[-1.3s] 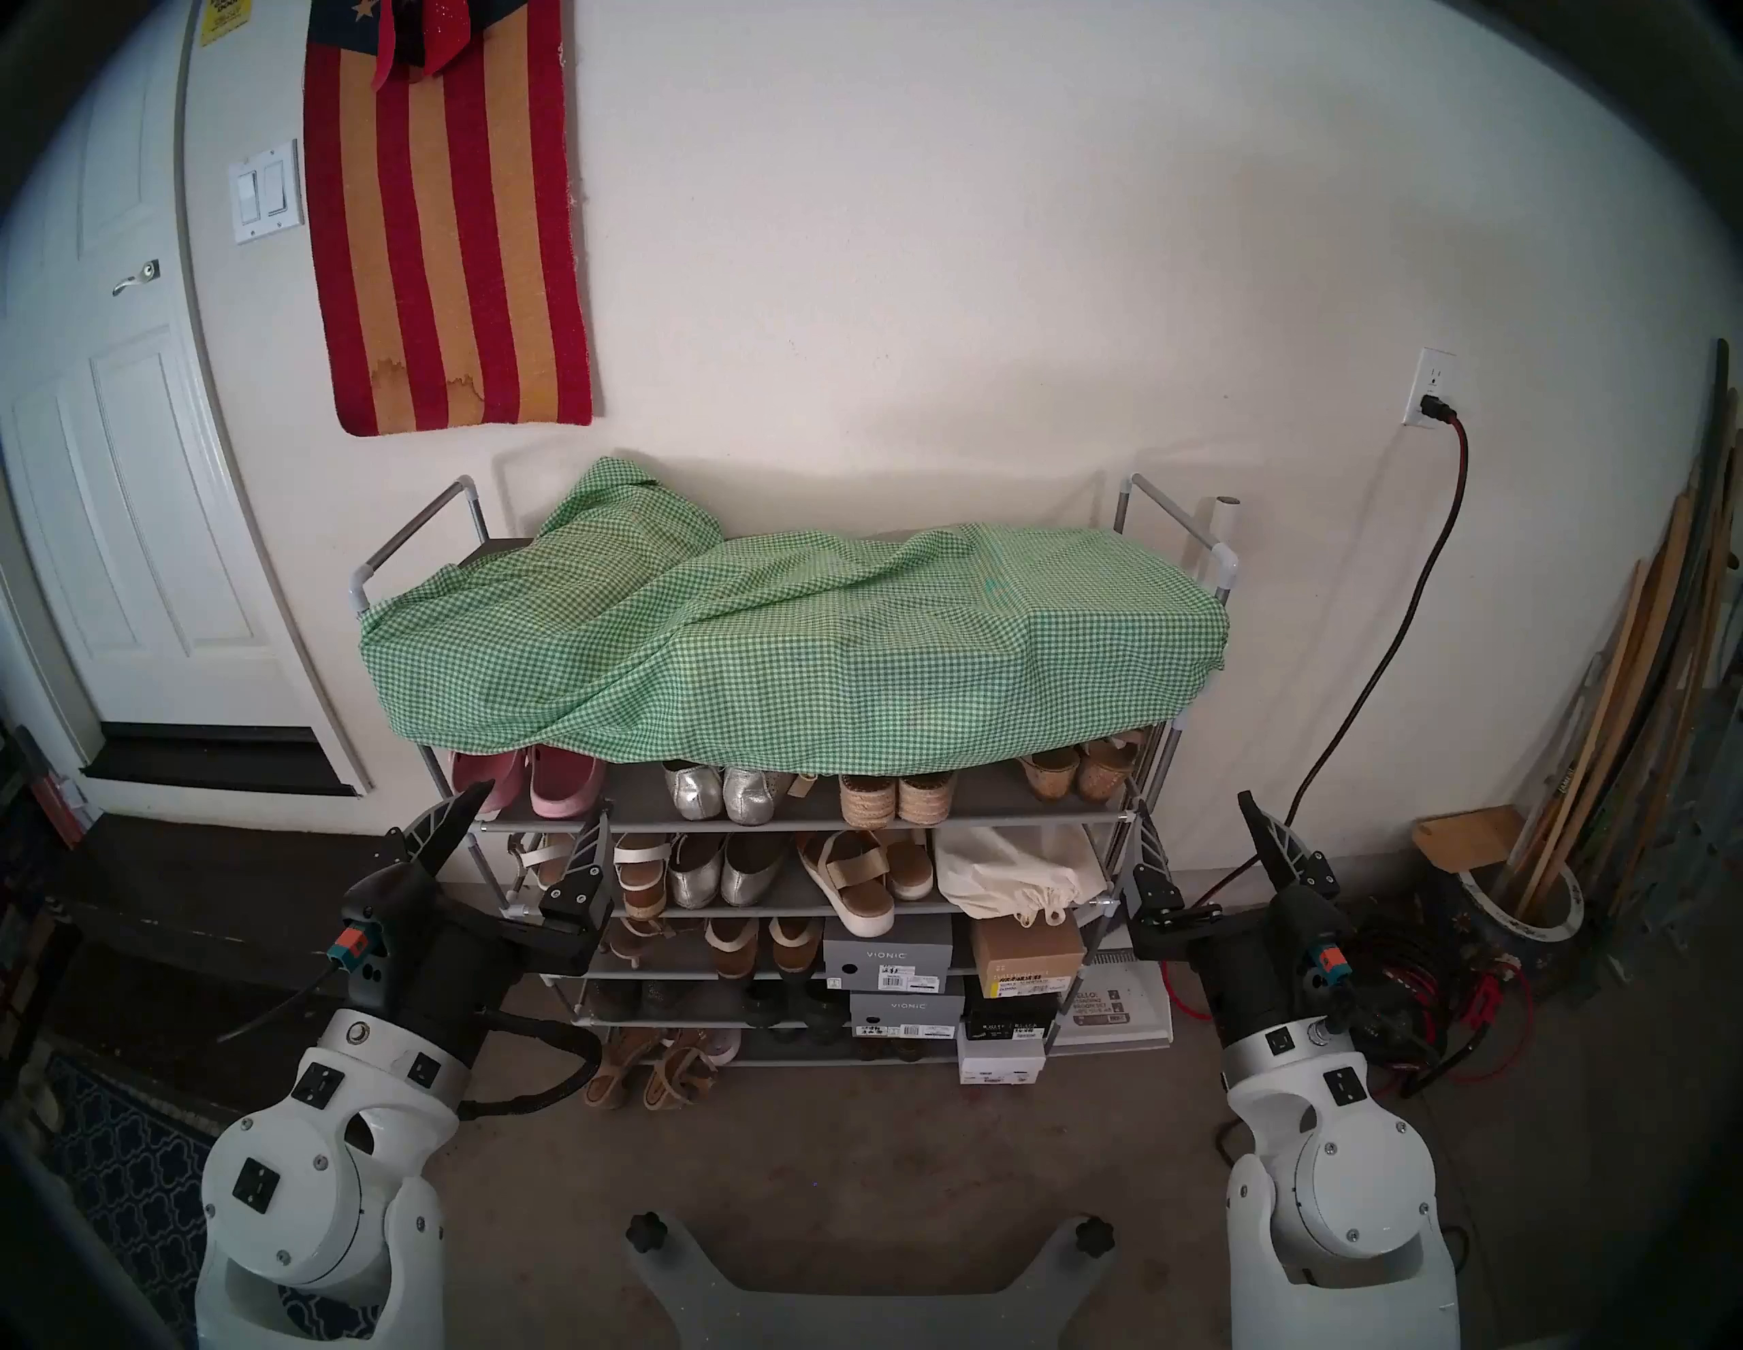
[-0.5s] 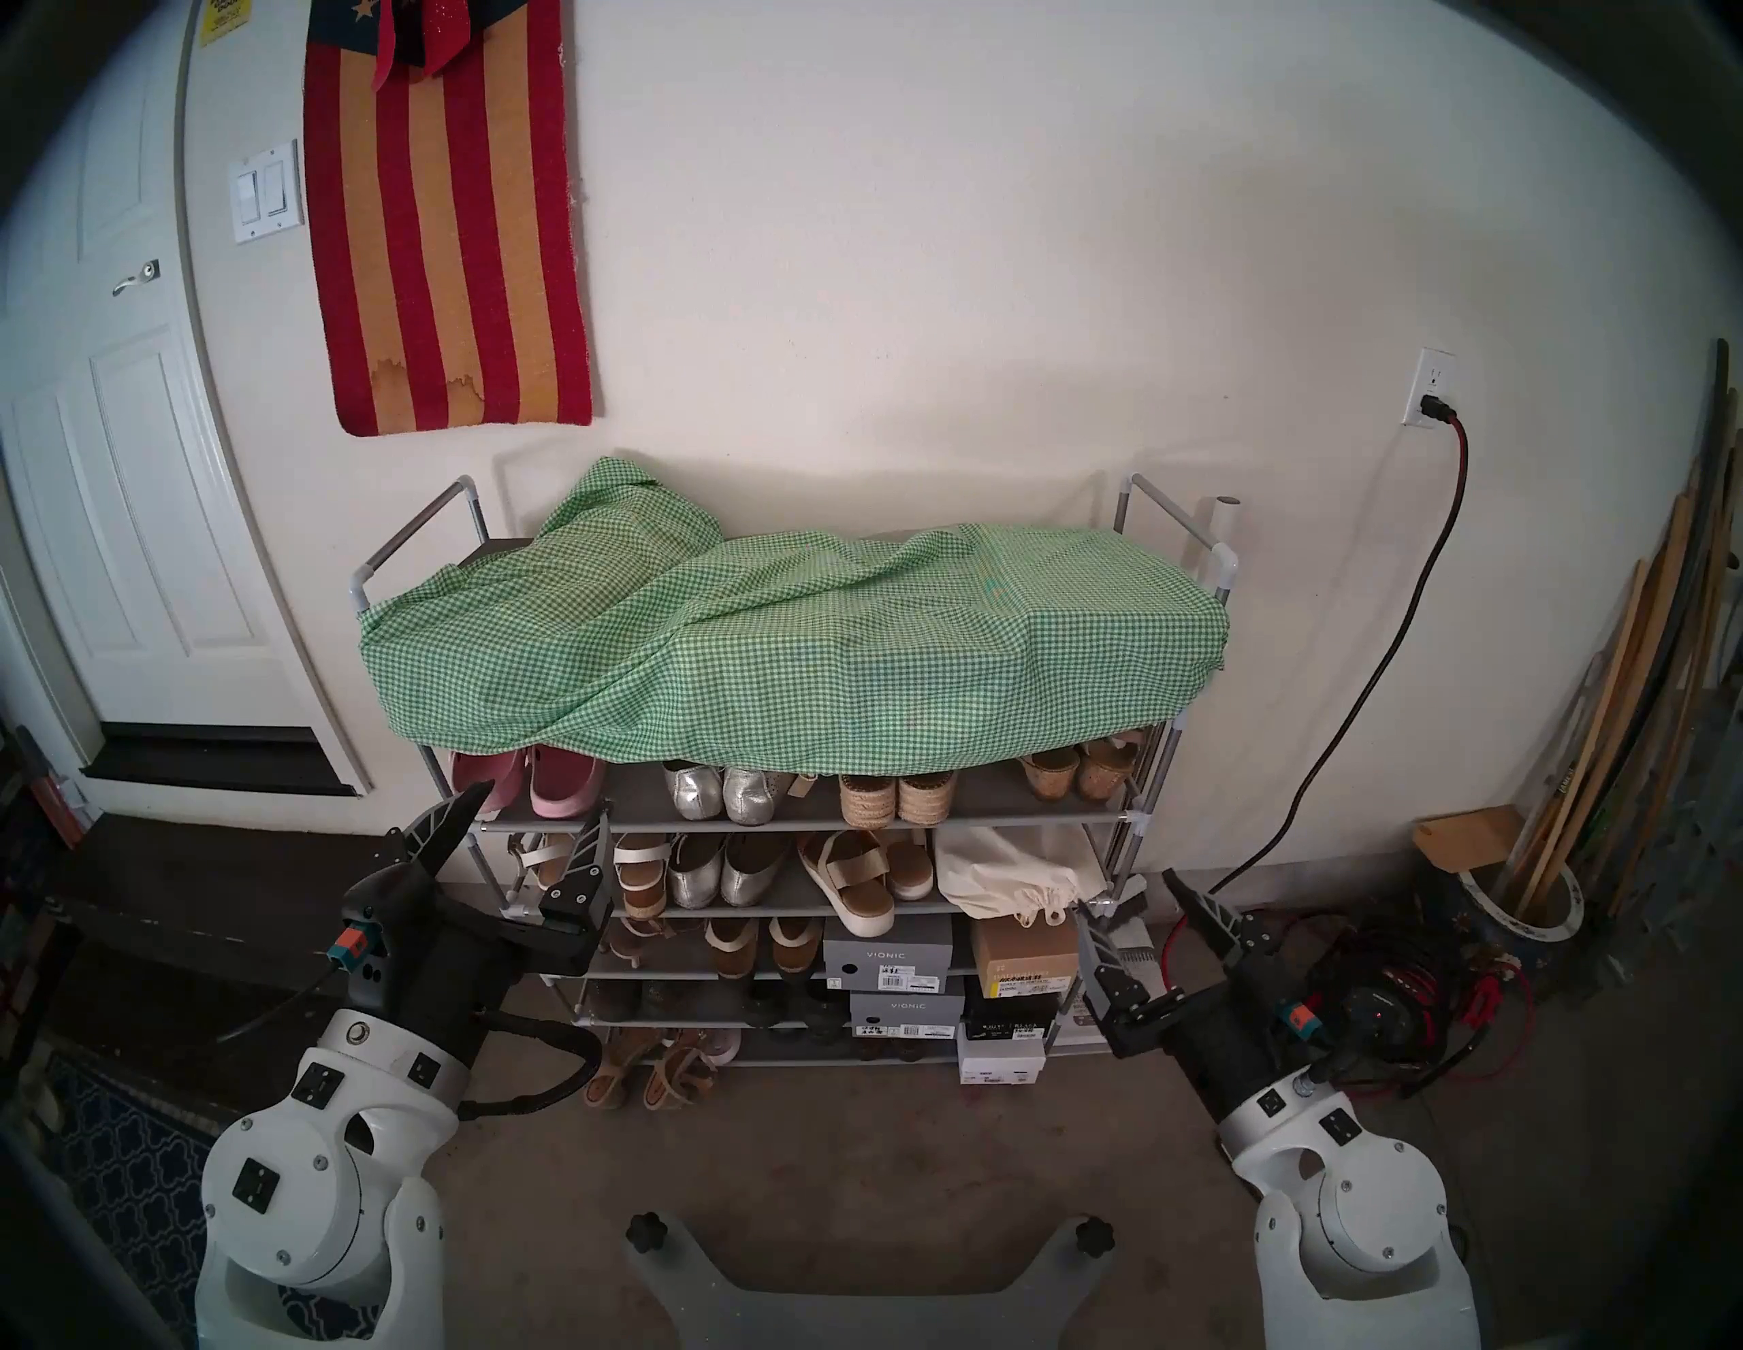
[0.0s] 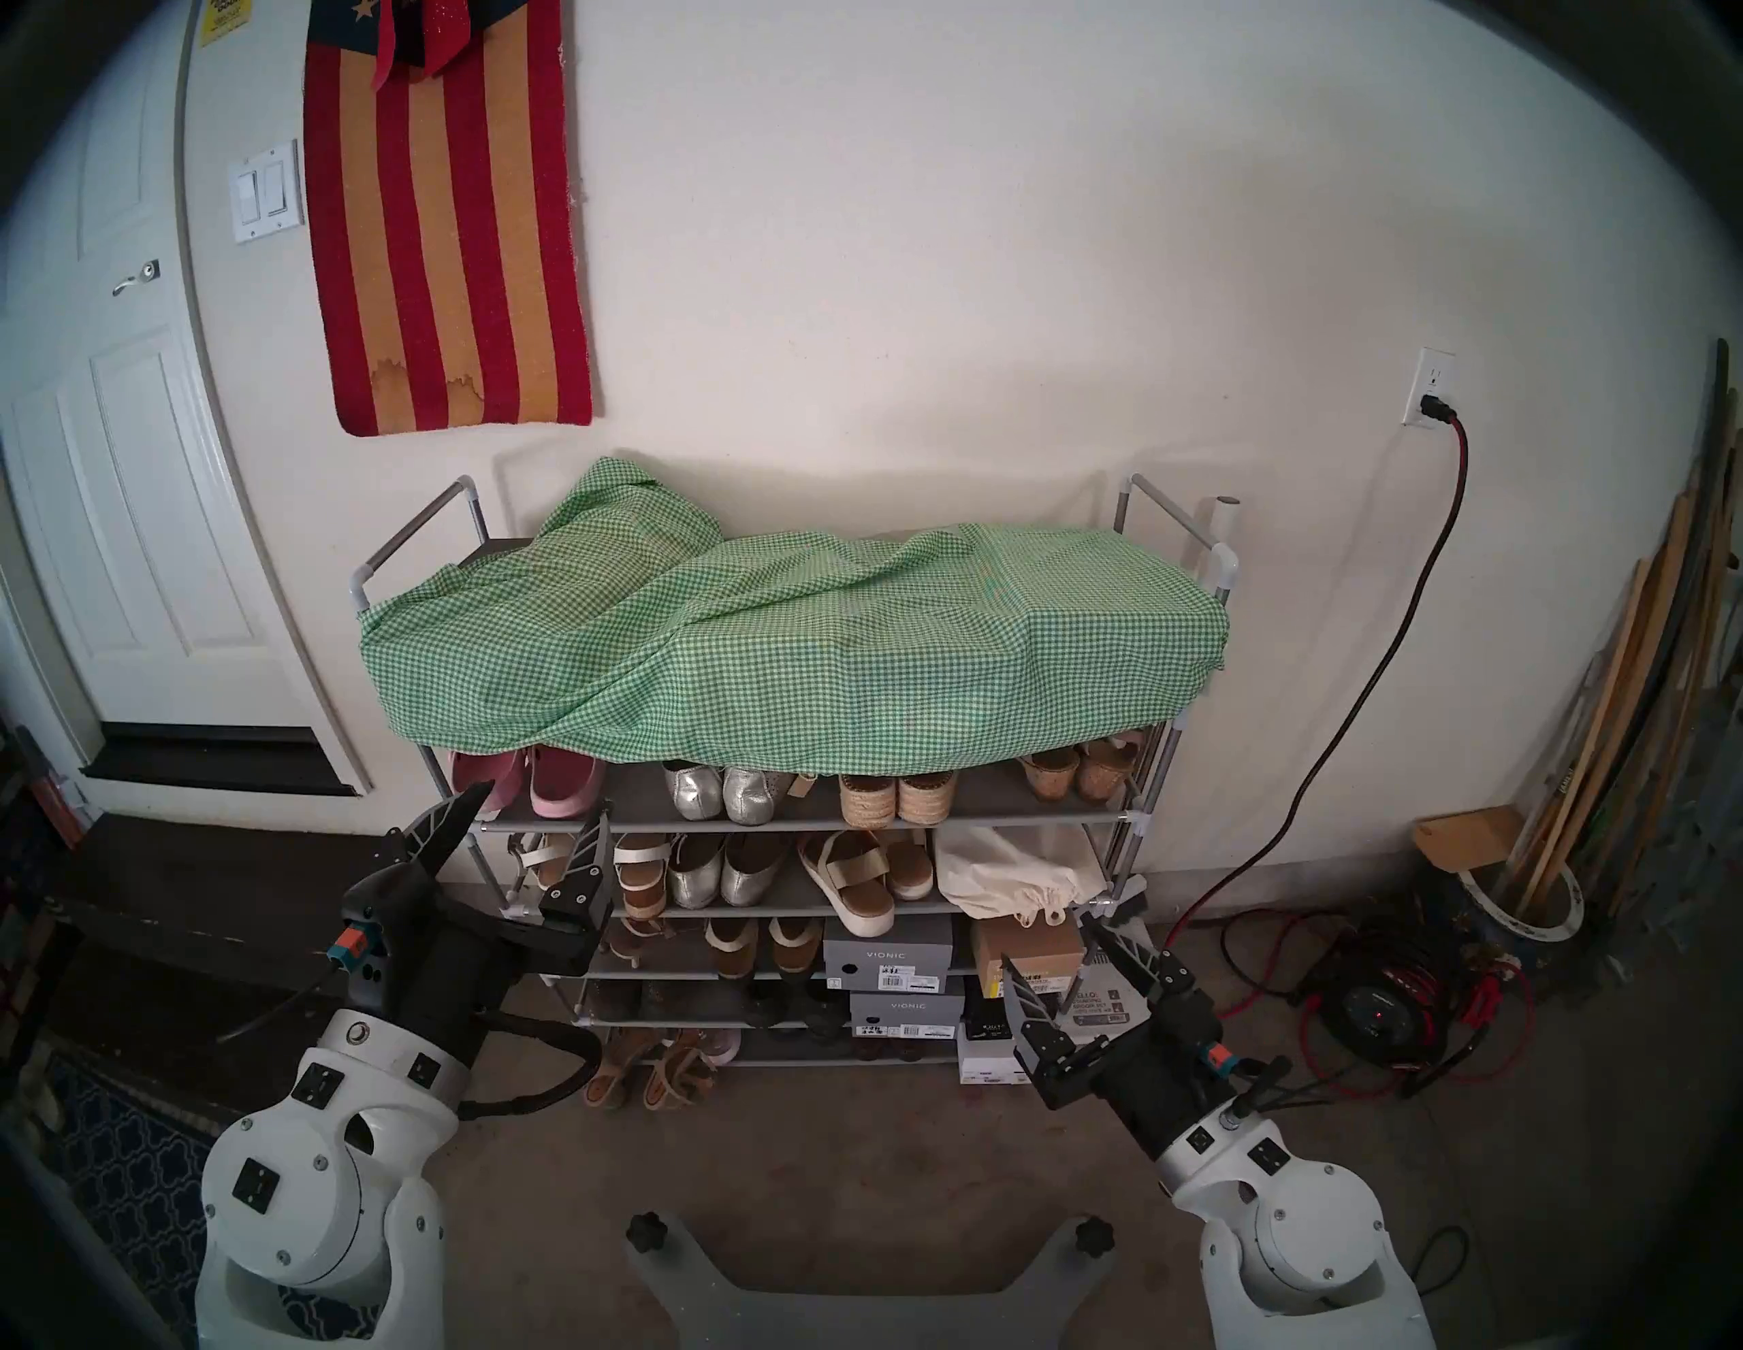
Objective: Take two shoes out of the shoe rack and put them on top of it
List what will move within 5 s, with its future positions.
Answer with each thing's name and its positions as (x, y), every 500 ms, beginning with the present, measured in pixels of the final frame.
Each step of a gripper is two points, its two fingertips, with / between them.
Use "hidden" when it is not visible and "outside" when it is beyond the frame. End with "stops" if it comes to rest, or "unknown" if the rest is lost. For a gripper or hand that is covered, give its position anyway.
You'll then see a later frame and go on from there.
right gripper: (1002, 958)/(1084, 914) (988, 925)/(1069, 885) (973, 893)/(1053, 856) (959, 860)/(1038, 827) (950, 904)/(1024, 868) (930, 916)/(1001, 876) (911, 876)/(981, 841) (919, 837)/(988, 813) (922, 807)/(994, 786) (926, 789)/(1002, 765) (940, 778)/(1013, 757)

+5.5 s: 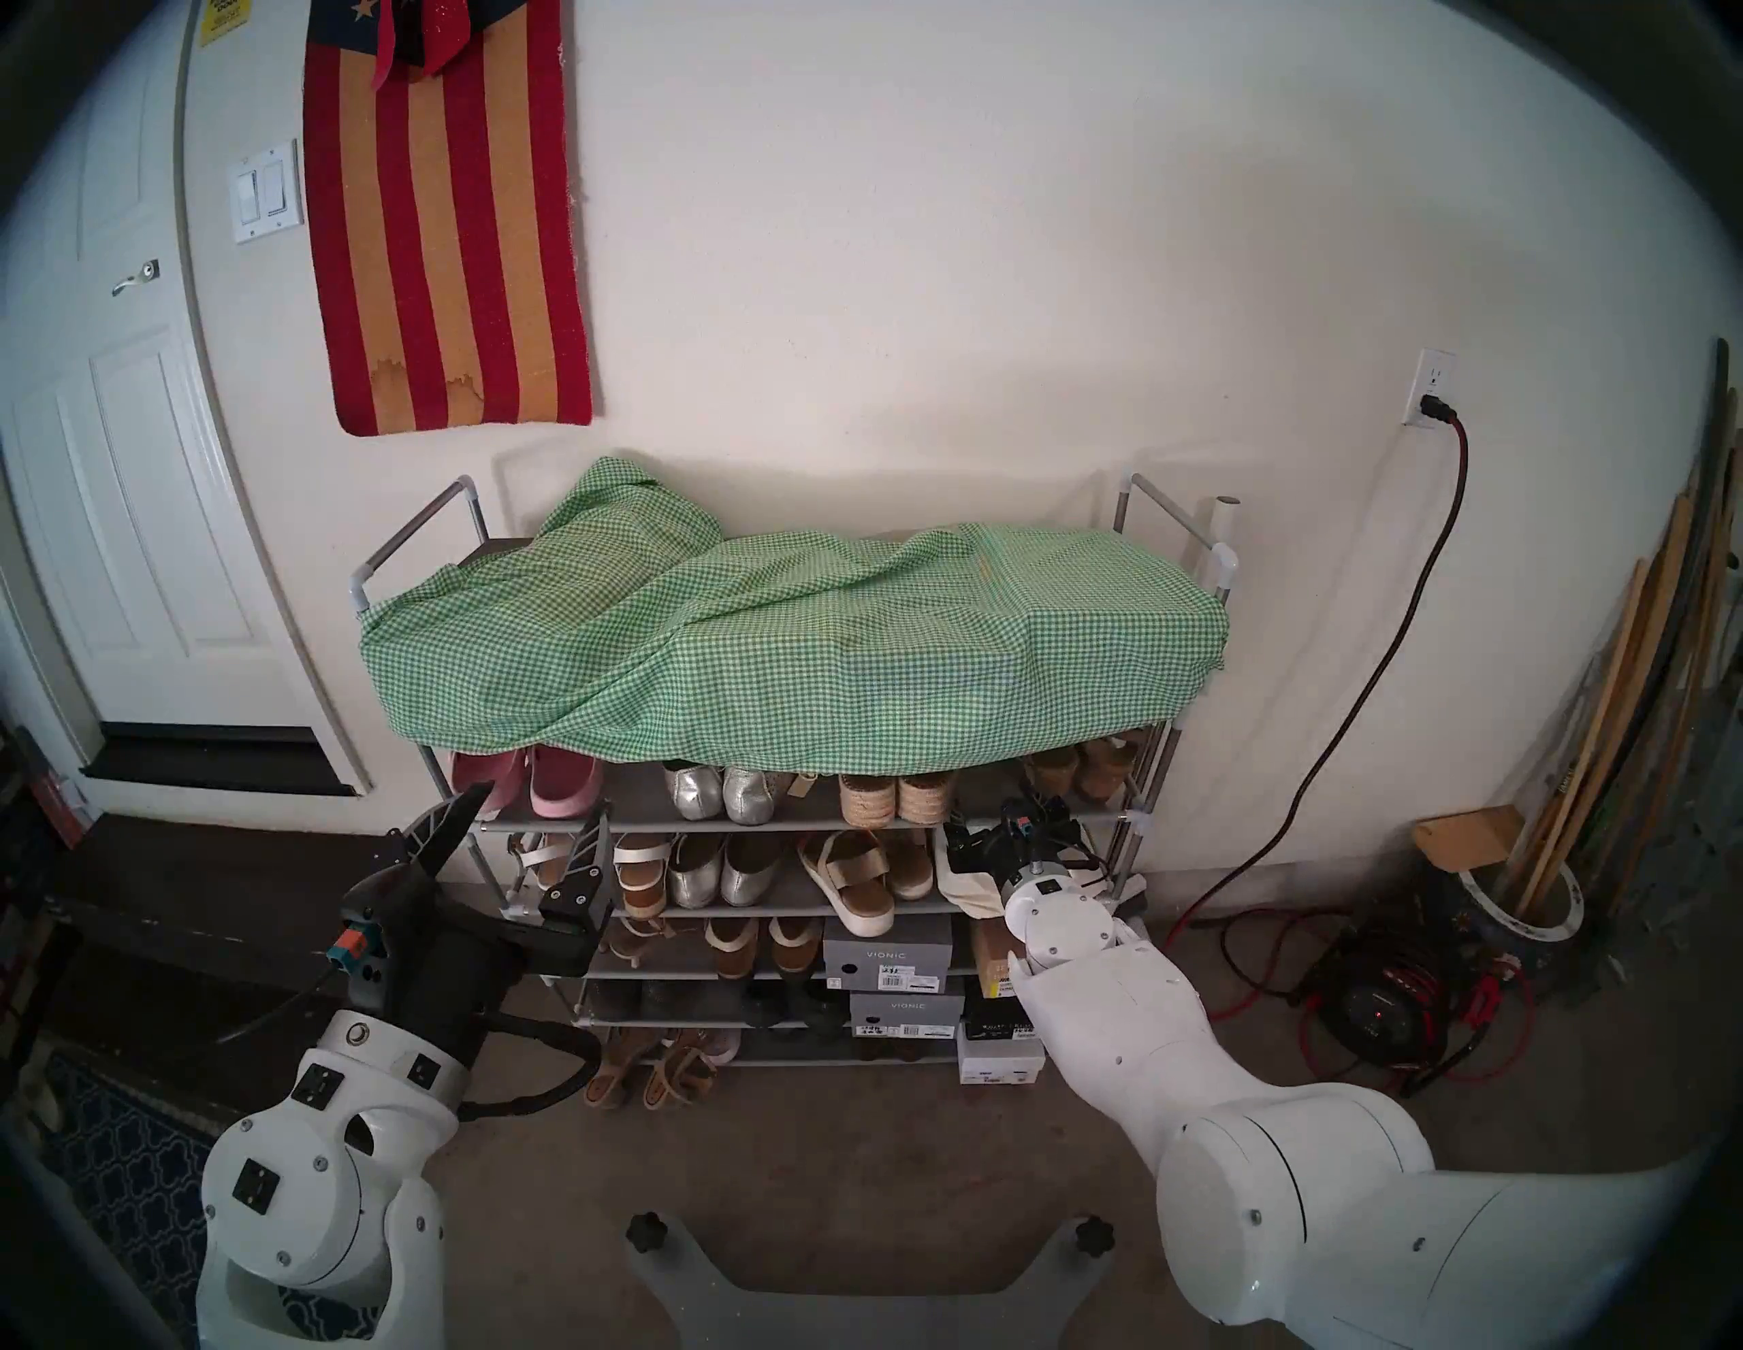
right gripper: (948, 800)/(1021, 778) (937, 789)/(1010, 767) (934, 784)/(1006, 762) (931, 779)/(1002, 757) (920, 772)/(992, 747) (904, 775)/(976, 752) (904, 778)/(974, 758) (915, 792)/(981, 767) (929, 809)/(988, 776) (937, 820)/(990, 782) (921, 811)/(970, 773)

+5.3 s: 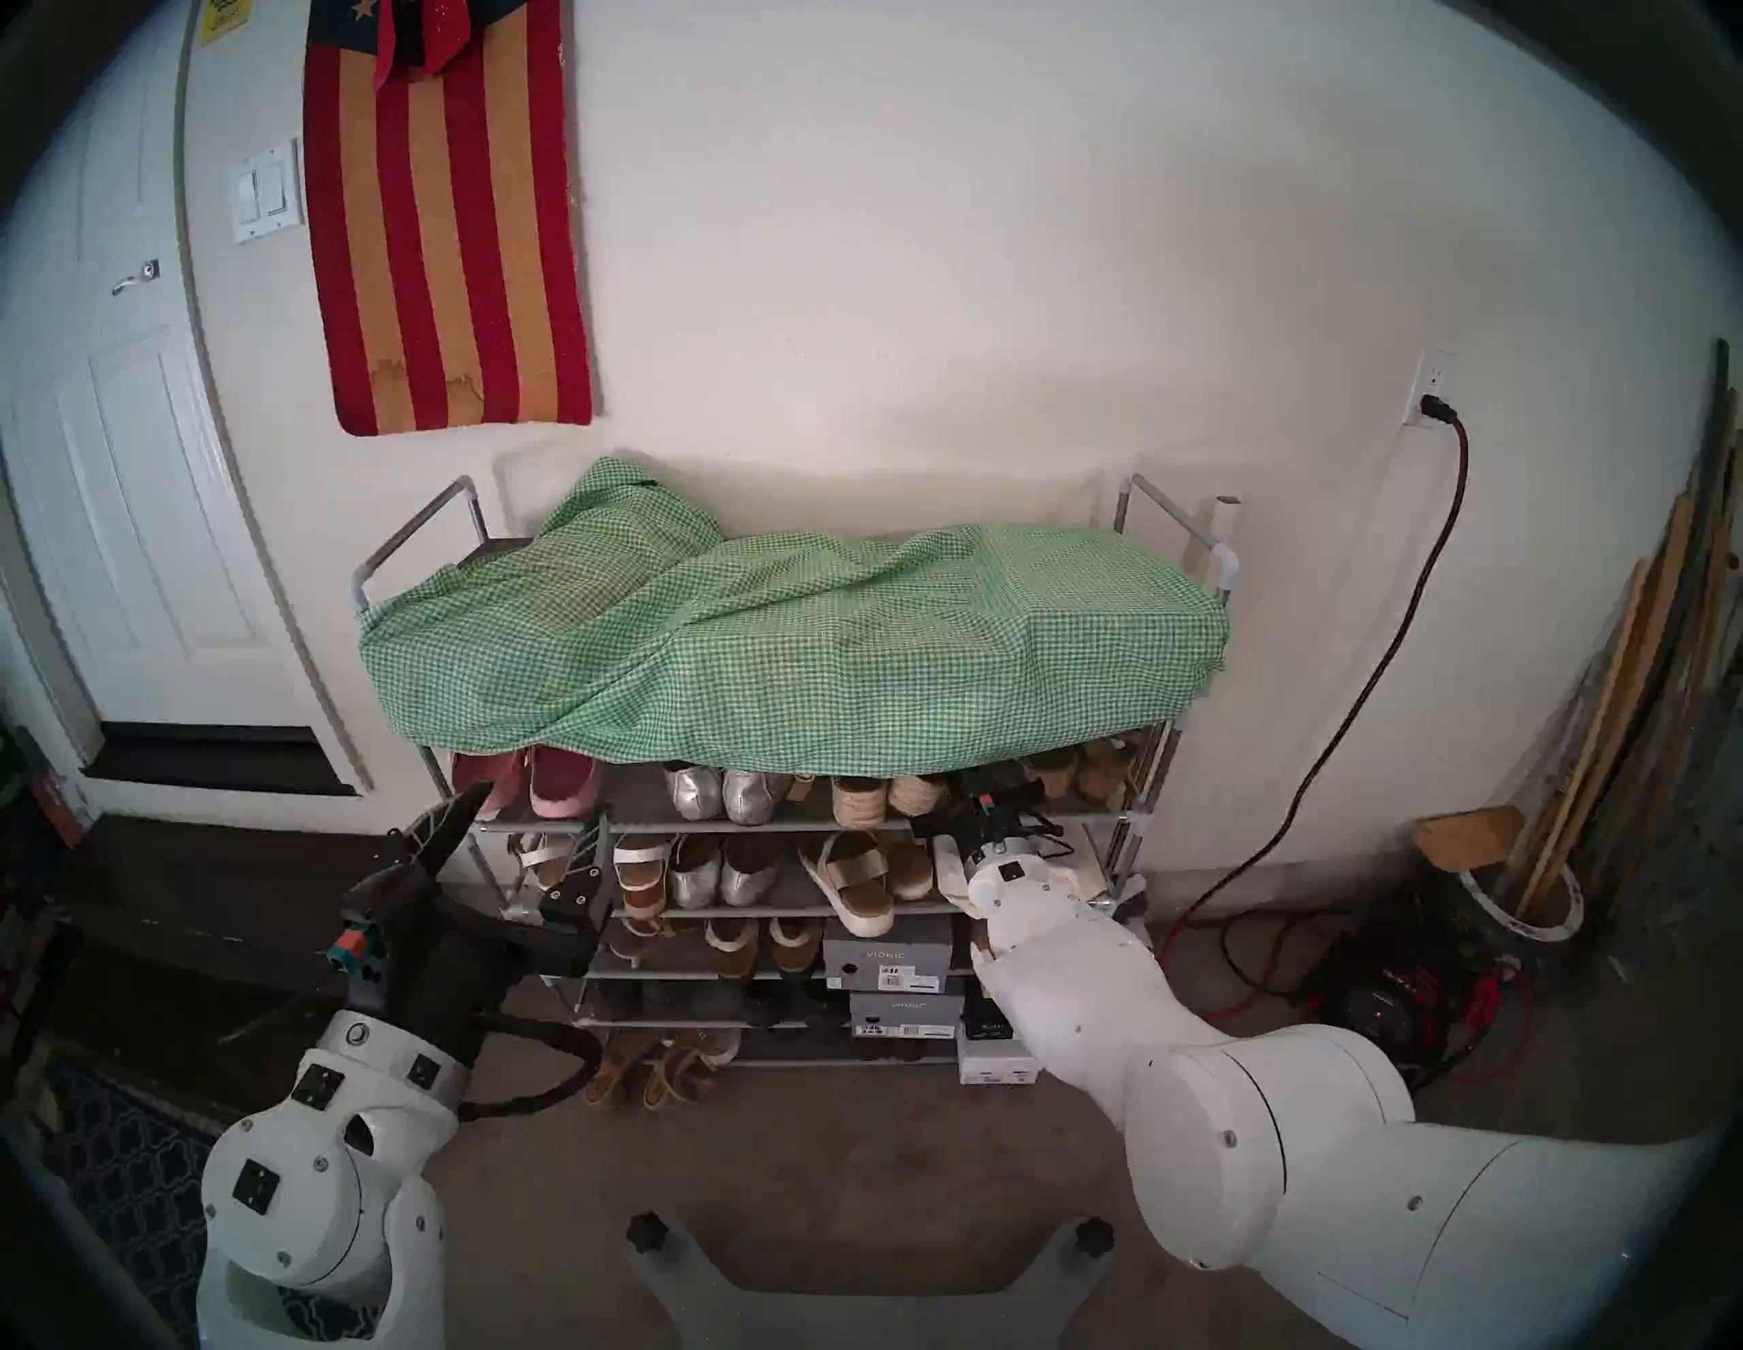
tan wedge sandal: (915, 767) (901, 765) (895, 766) (894, 763) (900, 773) (934, 823) (982, 850) (999, 840) (995, 820) (876, 897) (832, 872)
right gripper: (912, 806)/(959, 767) (899, 799)/(943, 761) (894, 799)/(933, 757) (896, 802)/(929, 750) (907, 814)/(937, 748) (944, 864)/(973, 786) (997, 894)/(1027, 805) (1014, 888)/(1042, 788) (1007, 872)/(1032, 757) (911, 947)/(931, 821) (866, 934)/(863, 771)

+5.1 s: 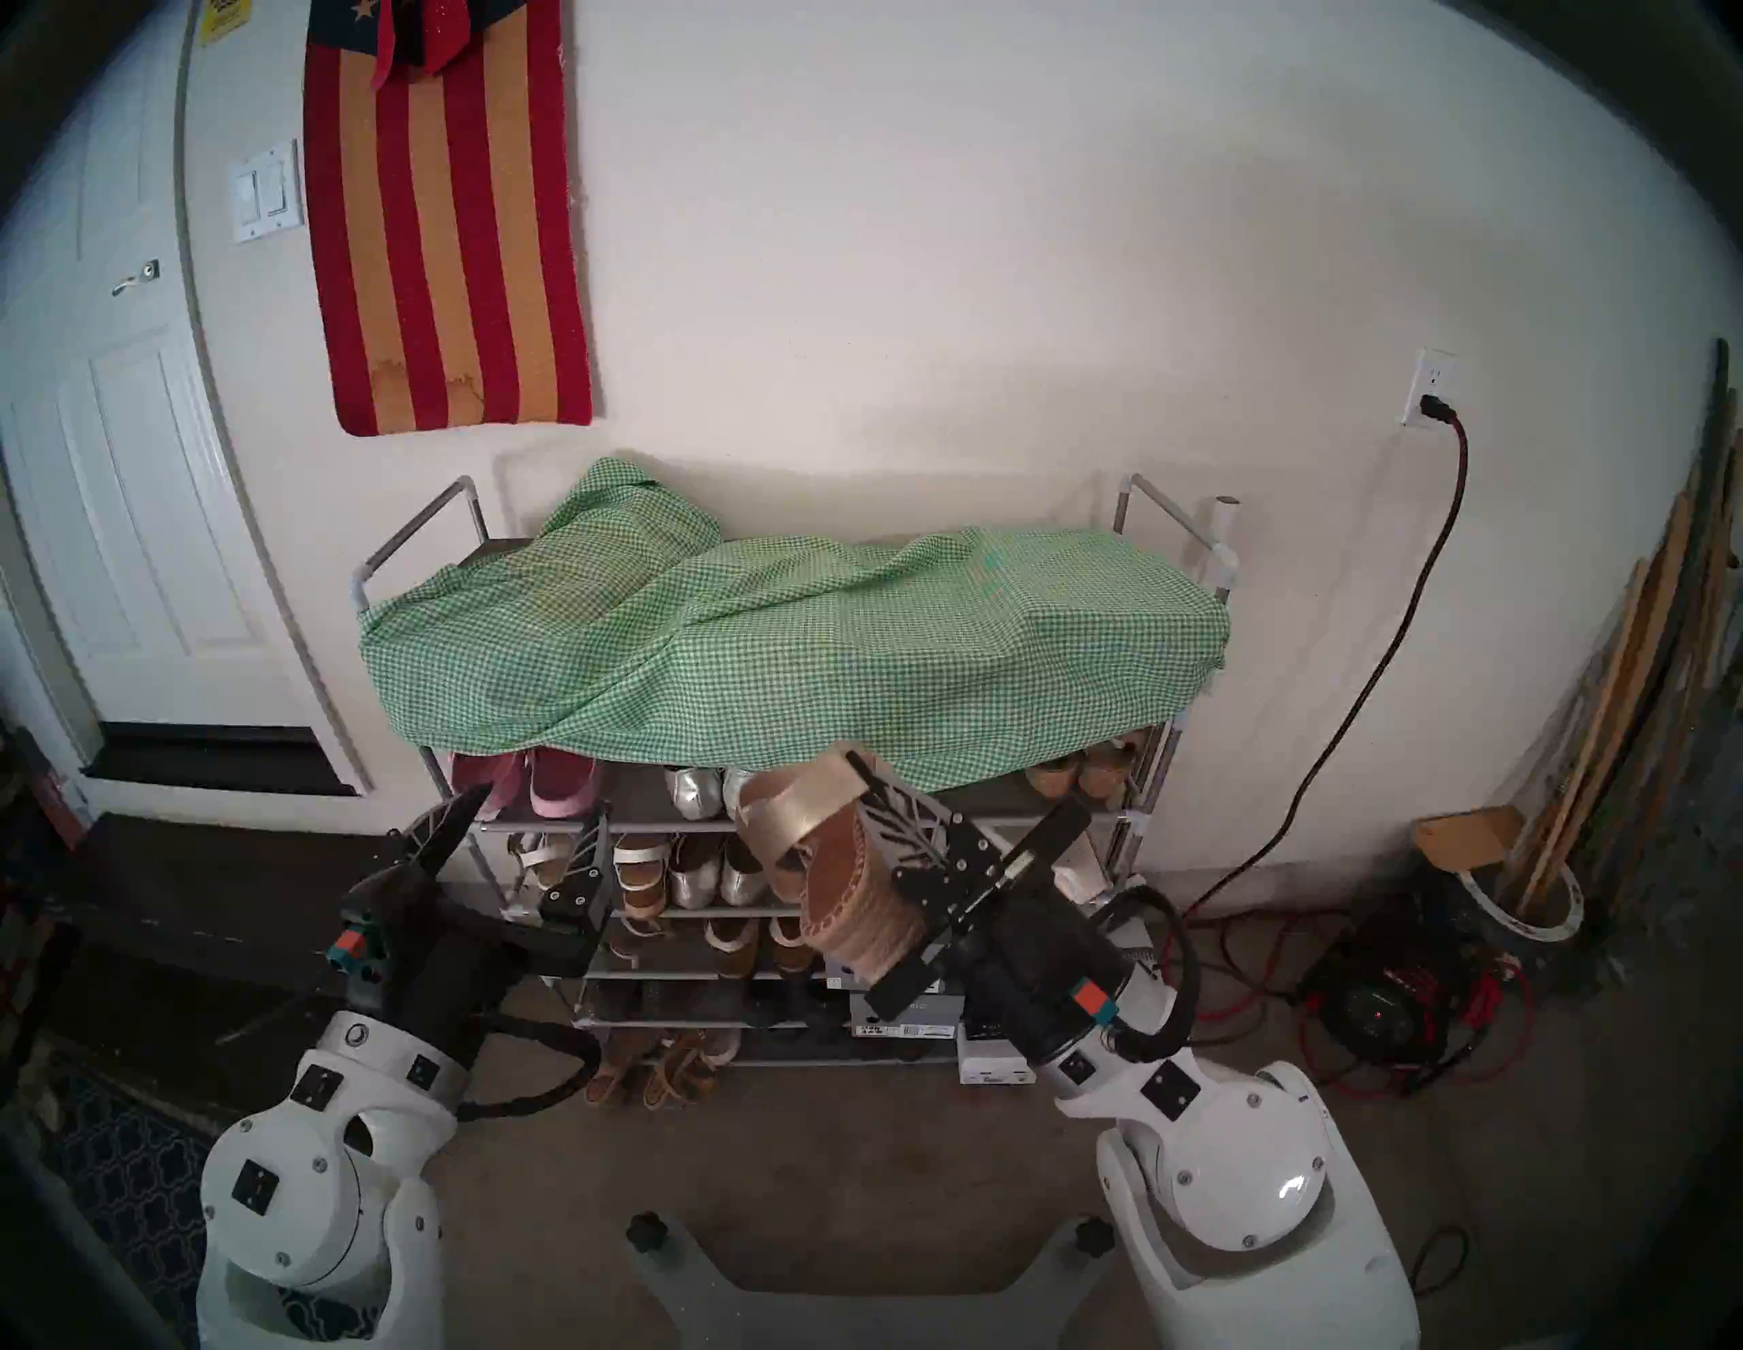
tan wedge sandal: (828, 860) (847, 653) (1070, 531) (1098, 536) (1111, 509) (1099, 479) (1087, 449) (1125, 460) (1099, 490) (1057, 524) (1039, 532)
right gripper: (861, 925)/(853, 754) (918, 708)/(942, 509) (1076, 577)/(1119, 414) (1110, 566)/(1153, 452) (1133, 539)/(1174, 441) (1114, 491)/(1152, 400) (1095, 444)/(1130, 359) (1111, 450)/(1148, 371) (1047, 499)/(1083, 423) (964, 557)/(998, 486) (960, 575)/(1001, 507)

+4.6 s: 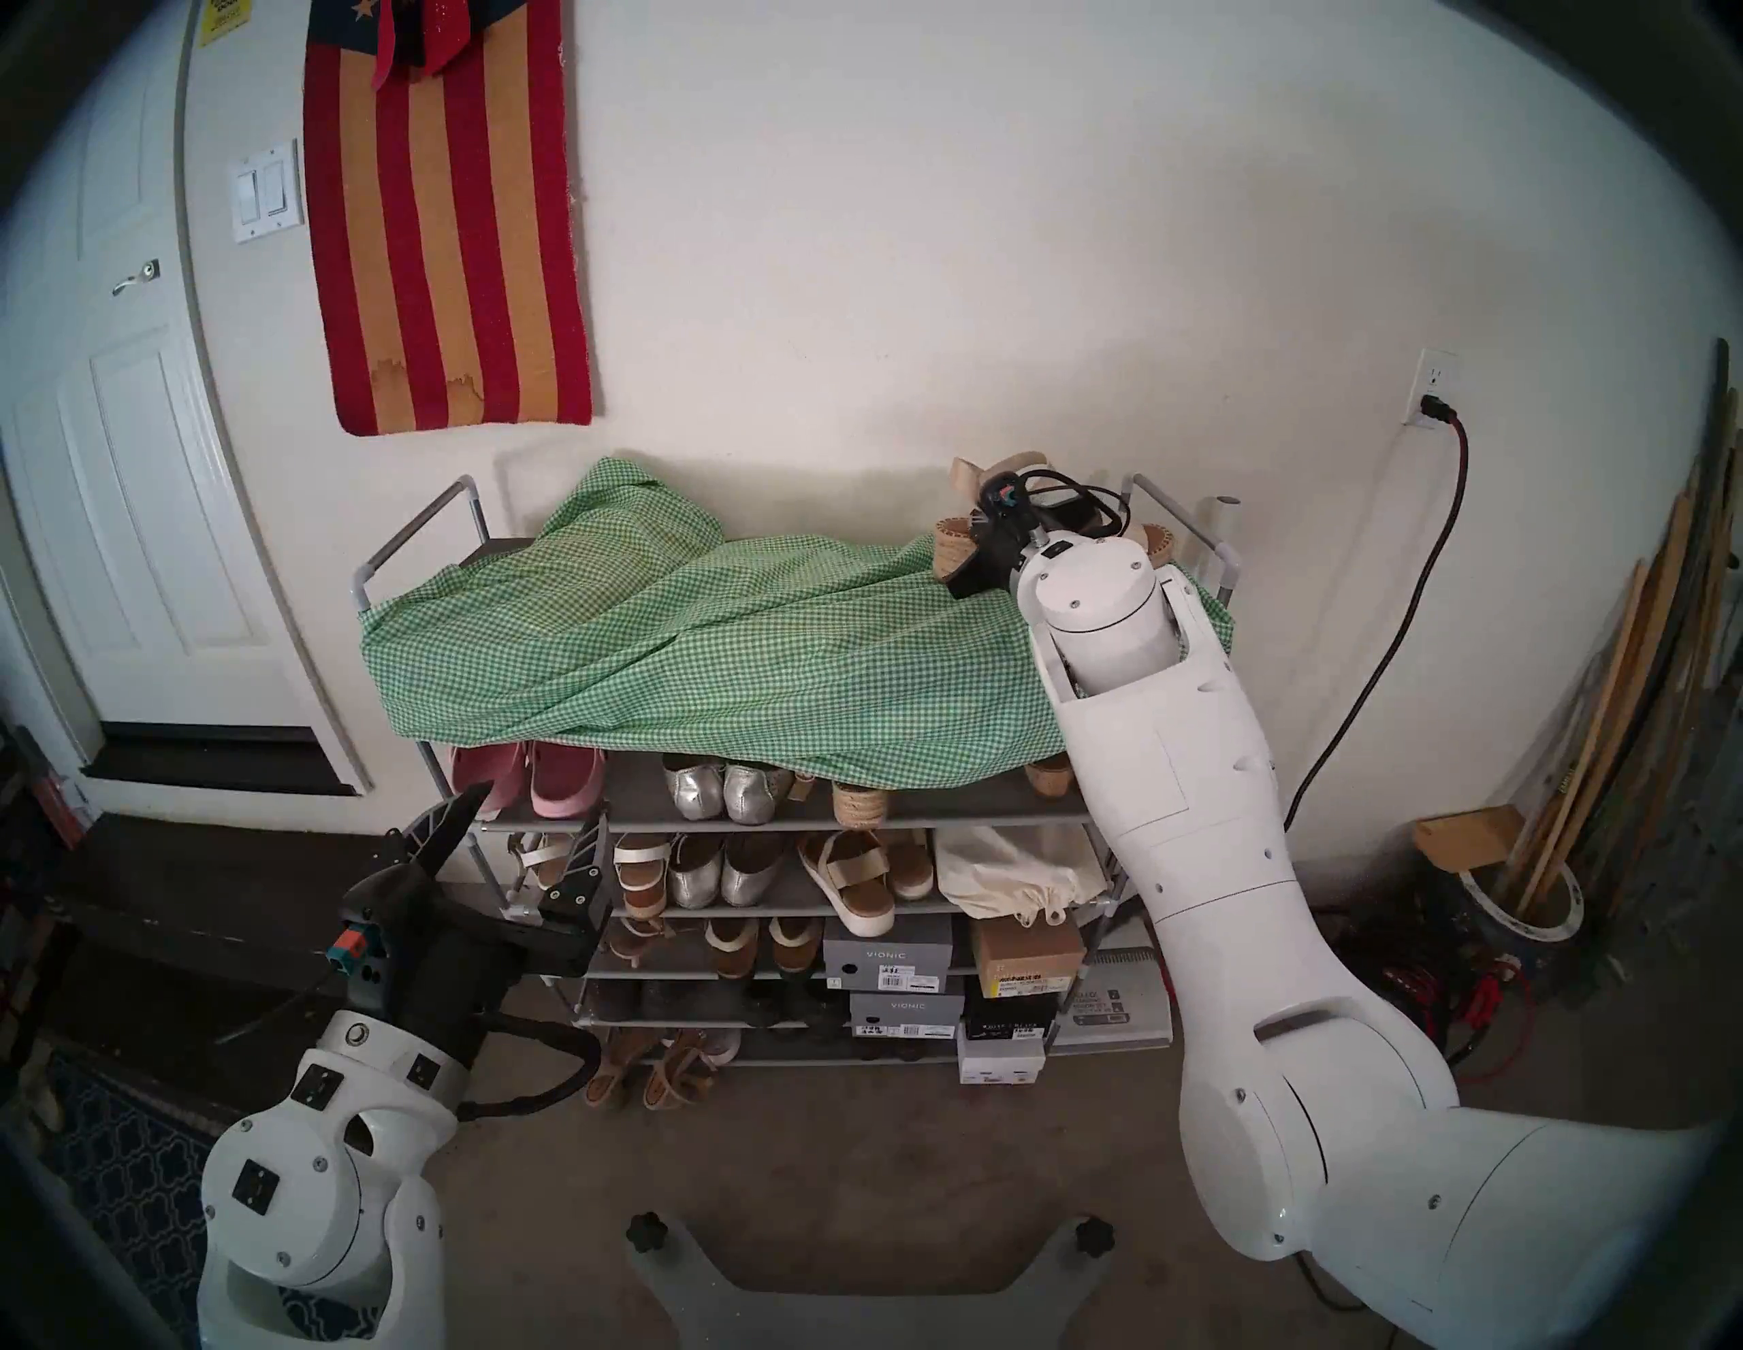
left gripper: (488, 784)/(605, 808) (488, 784)/(605, 808) (488, 784)/(605, 808) (488, 784)/(605, 808) (488, 784)/(605, 808) (488, 784)/(605, 808) (554, 794)/(674, 839) (636, 850)/(752, 919) (711, 976)/(810, 1045) (717, 969)/(815, 1026) (738, 932)/(830, 974)
right gripper: (948, 569)/(980, 498) (963, 577)/(1006, 509) (979, 584)/(1031, 519) (989, 599)/(1051, 536) (999, 631)/(1073, 574) (986, 719)/(1057, 659) (1005, 766)/(1077, 700) (1028, 810)/(1100, 732) (1038, 819)/(1115, 744) (1040, 825)/(1127, 759) (1042, 827)/(1139, 769)

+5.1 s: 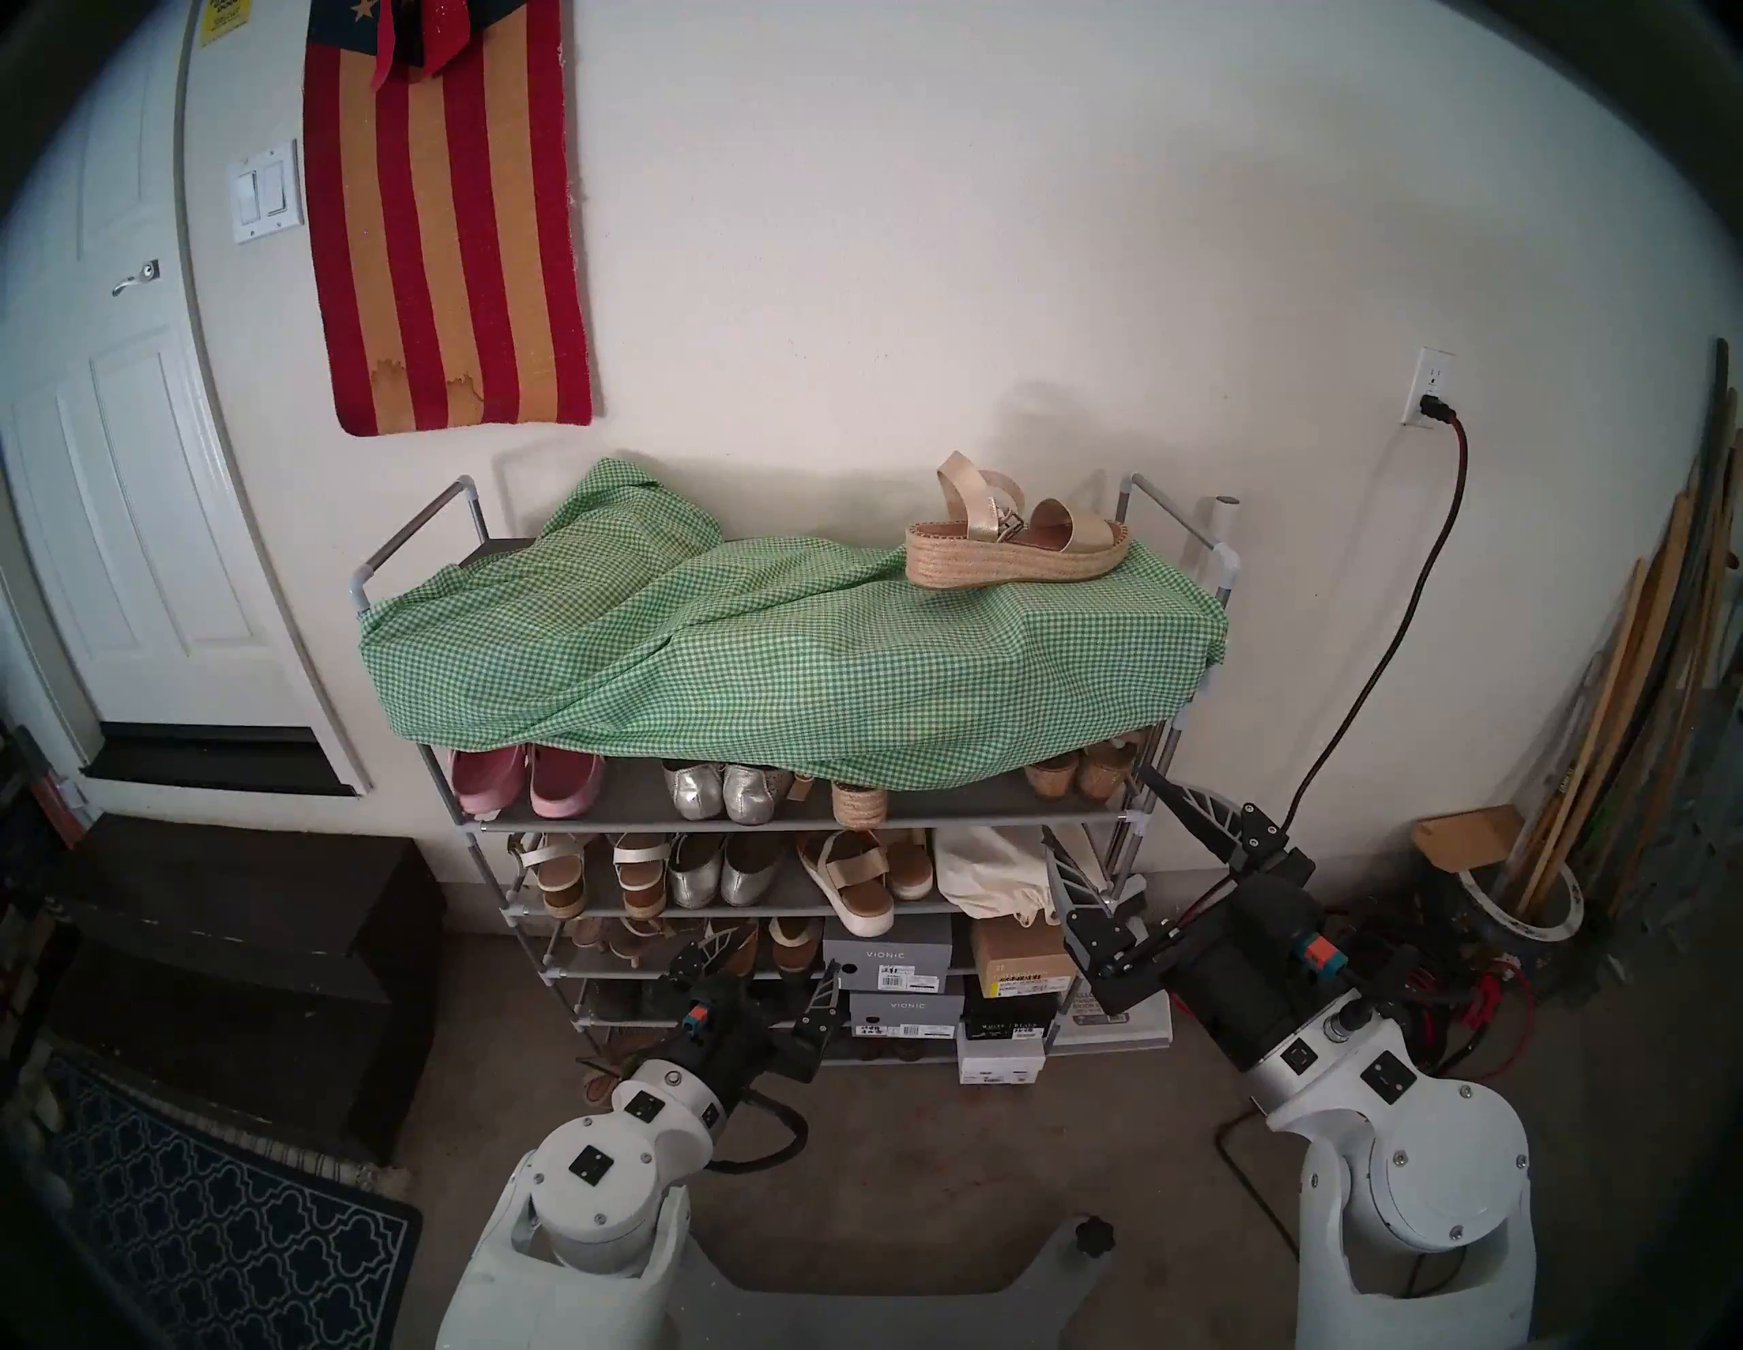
left gripper: (744, 925)/(833, 963) (784, 876)/(869, 917) (790, 855)/(877, 888) (783, 817)/(868, 844) (761, 773)/(844, 796) (735, 761)/(823, 778) (731, 757)/(823, 778) (732, 755)/(825, 774) (739, 756)/(838, 775) (752, 766)/(849, 799) (763, 776)/(863, 822)

